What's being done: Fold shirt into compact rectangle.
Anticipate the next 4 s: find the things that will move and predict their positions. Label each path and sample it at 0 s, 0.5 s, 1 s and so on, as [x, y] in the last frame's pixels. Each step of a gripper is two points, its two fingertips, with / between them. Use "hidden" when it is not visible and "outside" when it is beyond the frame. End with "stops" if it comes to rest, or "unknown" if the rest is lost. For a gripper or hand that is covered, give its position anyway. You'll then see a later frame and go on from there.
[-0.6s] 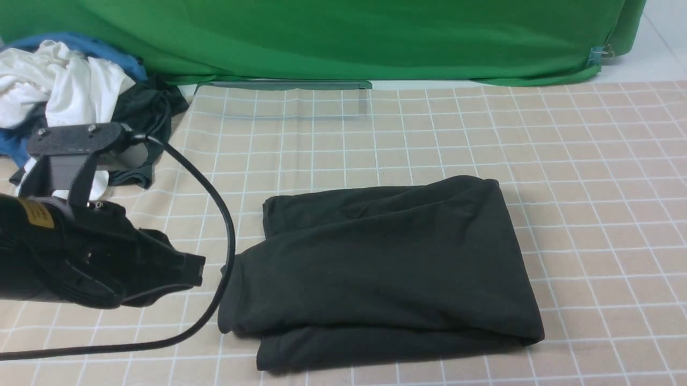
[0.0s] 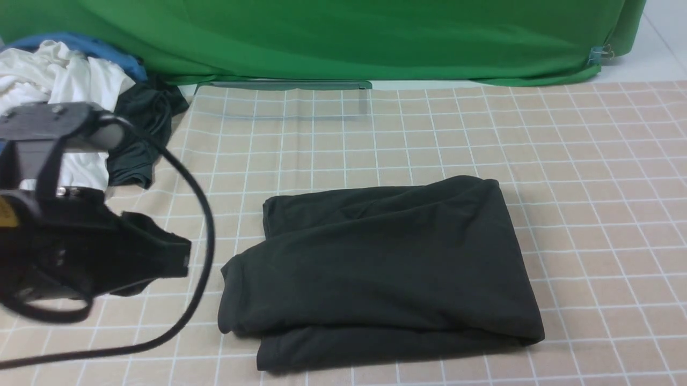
robot's left gripper: [180, 251]/[182, 252] [91, 220]/[93, 220] [44, 152]/[46, 153] [19, 284]/[21, 285] [32, 325]/[35, 325] stops

